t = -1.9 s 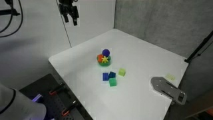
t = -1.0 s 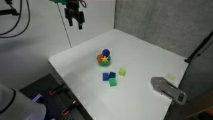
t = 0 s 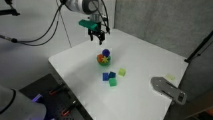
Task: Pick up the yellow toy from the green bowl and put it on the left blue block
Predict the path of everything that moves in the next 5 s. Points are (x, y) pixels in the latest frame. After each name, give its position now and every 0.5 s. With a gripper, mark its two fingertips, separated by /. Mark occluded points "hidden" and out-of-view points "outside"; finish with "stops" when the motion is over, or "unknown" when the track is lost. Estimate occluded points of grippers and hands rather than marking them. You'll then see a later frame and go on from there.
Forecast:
yellow star toy: (105, 60) (105, 60) (105, 60) (105, 60) (105, 60) (105, 60) (105, 60) (104, 60) (104, 58) (106, 56) (108, 54)
gripper: (100, 45)/(92, 41) (106, 50)/(99, 46) (108, 53)/(101, 50) (108, 54)/(101, 50) (109, 56)/(102, 52) (109, 58)/(102, 54) (107, 59)/(102, 57) (105, 58)/(104, 58) (104, 57)/(103, 56) (105, 52)/(104, 51) (108, 51)/(107, 51)

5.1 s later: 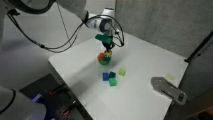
yellow star toy: (108, 54) (110, 64) (108, 71) (107, 73) stops
gripper: (109, 52)/(108, 52) (111, 62)/(110, 62) (109, 69)/(108, 69) (108, 71)/(107, 70) (106, 72)/(105, 71) (106, 72)/(105, 72) (106, 72)/(105, 72) (107, 73)/(104, 71) (108, 68)/(100, 64) (104, 59)/(96, 56) (99, 54)/(91, 50)

